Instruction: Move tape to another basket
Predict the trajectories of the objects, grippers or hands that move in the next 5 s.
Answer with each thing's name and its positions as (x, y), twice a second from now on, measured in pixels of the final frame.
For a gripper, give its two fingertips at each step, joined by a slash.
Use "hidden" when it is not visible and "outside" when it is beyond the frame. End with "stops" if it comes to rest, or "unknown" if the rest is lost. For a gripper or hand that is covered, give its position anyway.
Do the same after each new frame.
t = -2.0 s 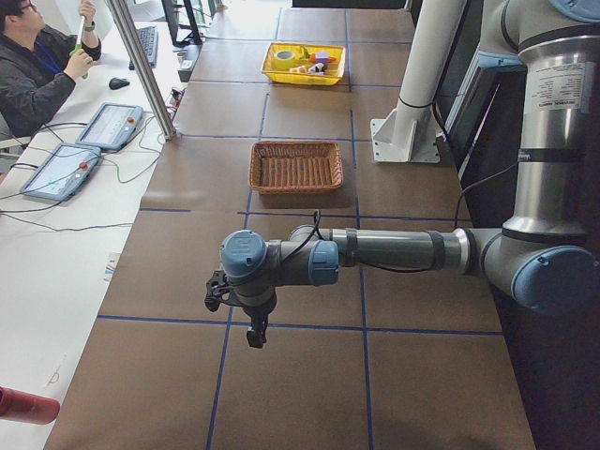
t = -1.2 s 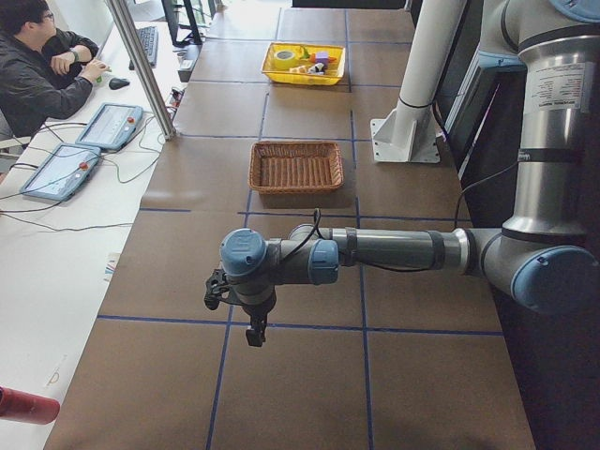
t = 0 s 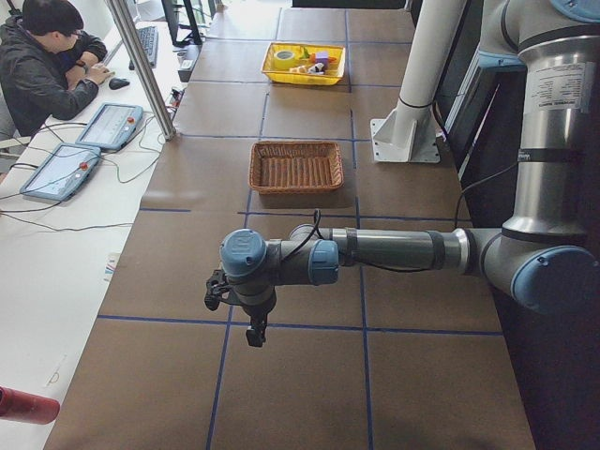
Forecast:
robot's left gripper: (263, 339)/(270, 305) (263, 340)/(271, 306) (263, 340)/(271, 306) (262, 339)/(270, 304) (262, 338)/(270, 304) (262, 338)/(270, 304) (262, 337)/(270, 303) (262, 337)/(270, 303) (258, 329)/(267, 295) (244, 296)/(256, 266) (254, 237)/(260, 211)
robot's right gripper: (294, 0)/outside (291, 19)/(292, 13) (288, 42)/(289, 35) (284, 52)/(285, 45) (286, 58)/(287, 50) (288, 61)/(289, 53) (288, 60)/(289, 58) (284, 52)/(284, 50) (279, 41)/(279, 40) (281, 53)/(282, 53) (291, 66)/(292, 66)

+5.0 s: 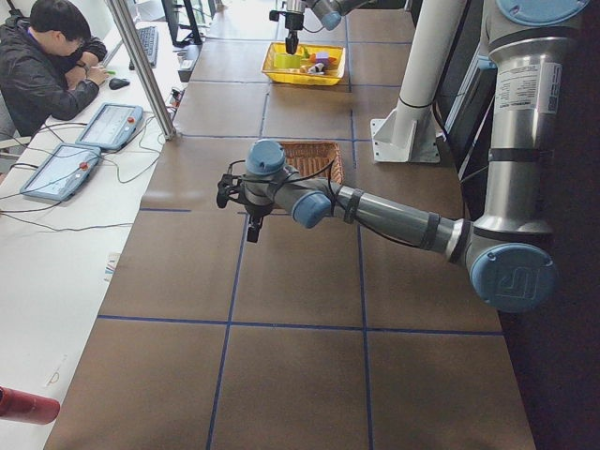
yellow tape roll: (288, 58) (300, 60) (313, 62) (321, 59) (329, 56) (335, 57) (340, 58) stops
robot's left gripper: (253, 240)/(259, 213) (271, 190)/(270, 163) (290, 141)/(283, 114) (301, 103)/(290, 77) (317, 76)/(305, 52) (333, 65)/(320, 43) (337, 60)/(325, 38) (338, 60)/(325, 38) (340, 58)/(329, 39) (335, 49)/(335, 48) (333, 51)/(333, 51)
robot's right gripper: (290, 65)/(291, 65) (301, 76)/(302, 77) (315, 74)/(316, 76) (326, 72)/(327, 75) (332, 69)/(333, 73) (338, 70)/(339, 74) (344, 73)/(345, 77) (346, 74)/(347, 77) (345, 73)/(346, 77) (342, 66)/(346, 79) (341, 61)/(345, 79)

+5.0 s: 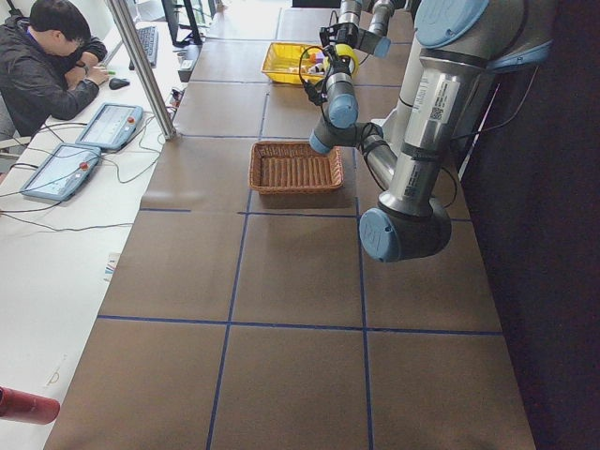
yellow tape roll: (341, 60) (327, 86) (312, 113) (299, 138) (299, 151) (299, 163) (298, 165) stops
robot's left gripper: (334, 51)/(333, 50) (317, 73)/(317, 73) (307, 101)/(307, 101) (298, 127)/(298, 127) (298, 148)/(298, 148) (301, 157)/(301, 157) (297, 162)/(299, 153) (291, 165)/(295, 147) (280, 201)/(288, 181) (267, 262)/(279, 235) (265, 309)/(275, 278)
robot's right gripper: (341, 61)/(345, 79) (321, 64)/(325, 78) (297, 75)/(301, 77) (284, 69)/(286, 61) (278, 50)/(278, 38) (277, 31)/(275, 21) (278, 23)/(276, 15) (283, 17)/(280, 9) (297, 8)/(294, 2) (304, 6)/(301, 1) (299, 5)/outside

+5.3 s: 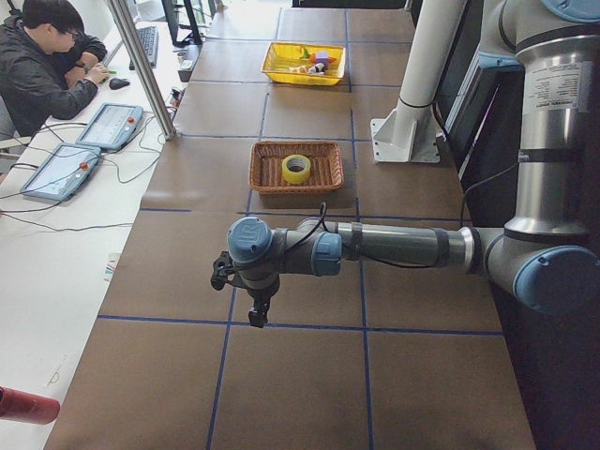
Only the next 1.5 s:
robot's left gripper: (264, 320)/(274, 287) (272, 332)/(280, 298) stops

